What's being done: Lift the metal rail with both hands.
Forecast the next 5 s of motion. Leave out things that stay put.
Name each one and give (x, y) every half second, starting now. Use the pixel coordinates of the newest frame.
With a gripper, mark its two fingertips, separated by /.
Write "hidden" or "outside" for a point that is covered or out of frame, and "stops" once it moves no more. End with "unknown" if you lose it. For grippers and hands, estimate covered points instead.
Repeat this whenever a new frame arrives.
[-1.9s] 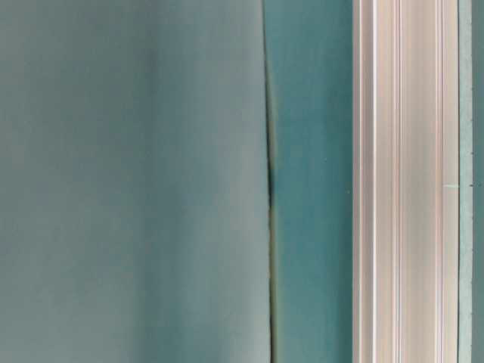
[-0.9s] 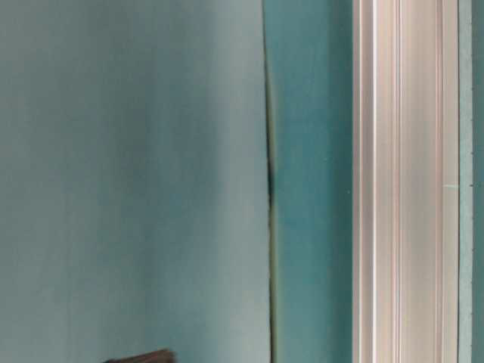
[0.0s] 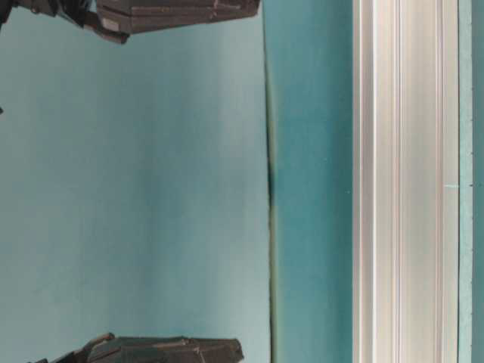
silver metal rail: (406, 185) (406, 185) (406, 185) (406, 185) (406, 185) (406, 185) (406, 185) (406, 185) (406, 185) (363, 185) (291, 186)
left gripper: (241, 350)/(261, 361) (265, 350)/(288, 361) (302, 347)/(332, 361) (337, 345)/(373, 361) (372, 343)/(415, 361) (405, 345)/(449, 361) (410, 345)/(455, 361) (422, 350)/(454, 361) (428, 354)/(451, 361) (383, 356)/(406, 361) (309, 360)/(329, 361)
right gripper: (259, 7)/(280, 0) (267, 40)/(295, 4) (297, 38)/(329, 5) (332, 35)/(368, 4) (368, 32)/(407, 3) (409, 27)/(454, 0) (413, 26)/(459, 0) (421, 21)/(452, 2) (425, 17)/(447, 3) (381, 16)/(402, 2) (309, 14)/(326, 1)

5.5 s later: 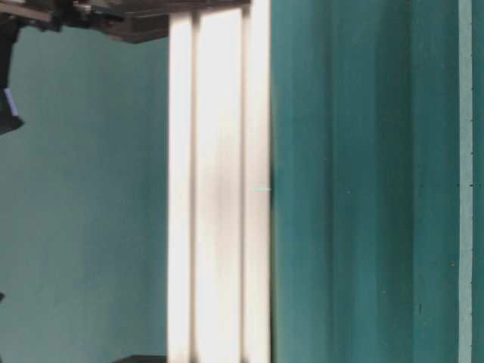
silver metal rail: (219, 188) (117, 188) (21, 189) (2, 185) hidden hidden hidden (43, 193) (189, 191) (298, 188) (357, 190)
left gripper: (234, 361)/(253, 361) (136, 361)/(152, 361) outside outside outside outside outside outside (234, 357)/(248, 361) (321, 350)/(336, 361) (379, 350)/(397, 361)
right gripper: (236, 13)/(250, 0) (141, 9)/(153, 0) (49, 4)/(57, 0) outside outside outside outside (68, 20)/(76, 6) (203, 23)/(214, 9) (310, 25)/(325, 11) (371, 25)/(389, 12)

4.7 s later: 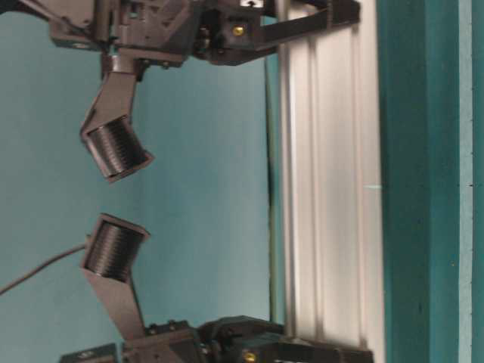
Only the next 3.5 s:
silver metal rail: (332, 188) (370, 191) (396, 185) (401, 184) (405, 185) stops
left gripper: (357, 347)/(373, 361) (391, 351)/(409, 361) (415, 349)/(436, 361) (420, 345)/(442, 358) (424, 346)/(446, 361) (421, 343)/(448, 360) (405, 333)/(442, 356) (387, 324)/(433, 352)
right gripper: (344, 25)/(360, 12) (386, 25)/(404, 12) (414, 17)/(436, 2) (417, 19)/(439, 5) (422, 19)/(443, 5) (423, 20)/(445, 7) (407, 30)/(435, 13) (384, 42)/(420, 21)

